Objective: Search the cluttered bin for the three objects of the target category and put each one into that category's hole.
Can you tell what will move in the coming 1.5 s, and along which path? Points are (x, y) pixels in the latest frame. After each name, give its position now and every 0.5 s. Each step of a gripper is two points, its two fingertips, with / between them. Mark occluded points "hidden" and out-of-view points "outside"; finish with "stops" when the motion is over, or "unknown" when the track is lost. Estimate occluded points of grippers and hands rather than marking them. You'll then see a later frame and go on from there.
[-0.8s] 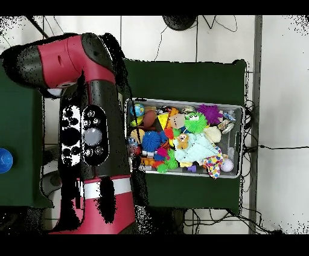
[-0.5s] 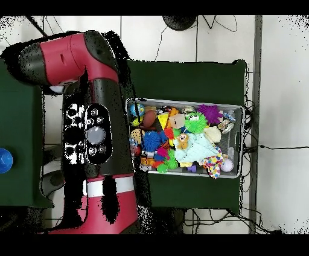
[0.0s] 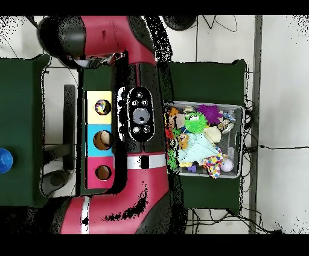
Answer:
gripper: (107, 53)/(107, 53) (132, 49)/(132, 49) (136, 48)/(136, 48) (140, 42)/(140, 42)

